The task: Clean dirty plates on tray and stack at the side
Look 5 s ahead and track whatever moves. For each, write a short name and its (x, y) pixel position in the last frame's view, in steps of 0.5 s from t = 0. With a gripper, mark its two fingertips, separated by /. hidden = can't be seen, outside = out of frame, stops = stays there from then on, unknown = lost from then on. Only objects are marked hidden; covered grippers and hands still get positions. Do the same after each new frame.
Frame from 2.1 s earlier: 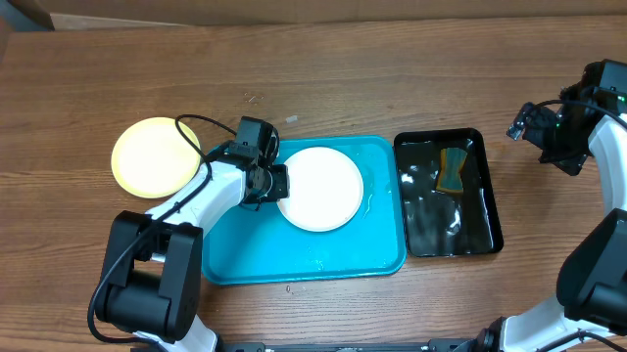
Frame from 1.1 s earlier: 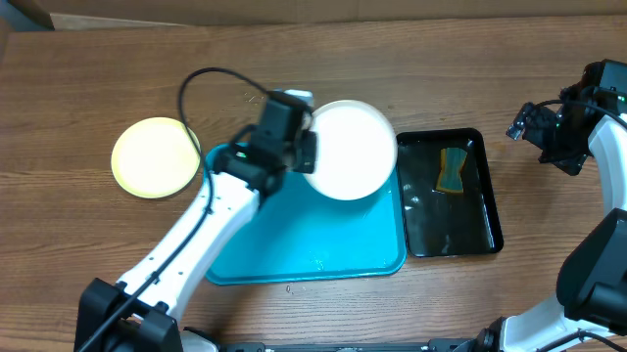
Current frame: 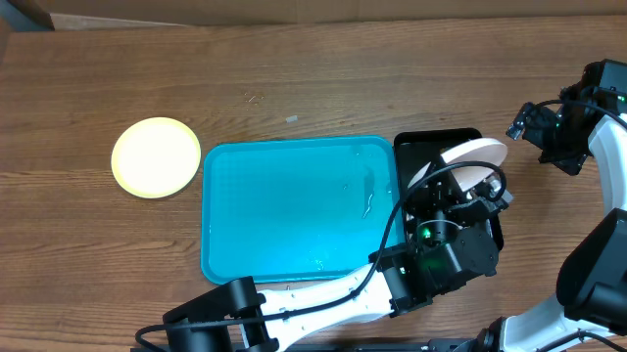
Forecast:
white plate: (458, 169) (459, 170) (358, 163) (256, 156) (154, 149) (155, 155) stops
robot's left gripper: (436, 158)/(436, 158) (426, 162)/(426, 162) (305, 115)/(306, 115) (138, 146)/(138, 145) (112, 169)/(112, 169) (116, 174)/(147, 150) (160, 136)/(198, 118) stops
robot's right gripper: (510, 134)/(550, 160) (510, 134)/(550, 159) (509, 134)/(550, 159) (510, 134)/(550, 159) (509, 134)/(550, 159) (509, 134)/(550, 159) (510, 134)/(550, 159) (510, 134)/(550, 159) (509, 134)/(550, 159) (510, 130)/(552, 156) (502, 105)/(564, 117)

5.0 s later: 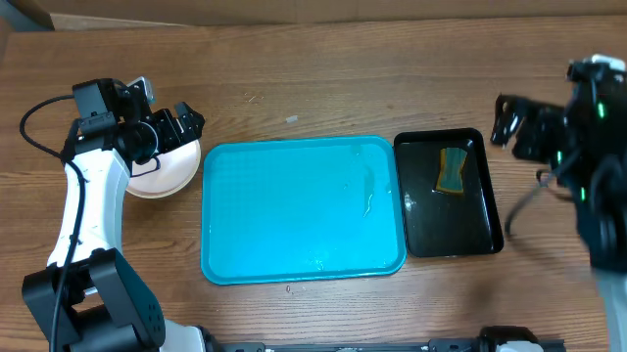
robot's left gripper: (164, 137)/(202, 119) (164, 137)/(202, 119) (164, 137)/(202, 119) (164, 137)/(202, 119) (164, 137)/(202, 119) (164, 137)/(202, 119) (164, 137)/(202, 119) (164, 137)/(202, 119) (162, 142)/(202, 123) (137, 140)/(198, 133) (149, 181)/(214, 185)
robot's right gripper: (502, 105)/(564, 117) (565, 166)/outside (515, 188)/(582, 181) (484, 189)/(537, 183) (460, 199)/(508, 200) (447, 205)/(501, 192) stops

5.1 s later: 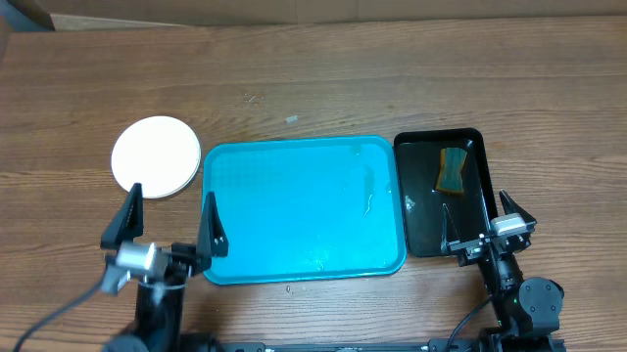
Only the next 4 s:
robot's left gripper: (145, 185)/(213, 193) (166, 191)/(224, 197) (177, 207)/(228, 205) stops

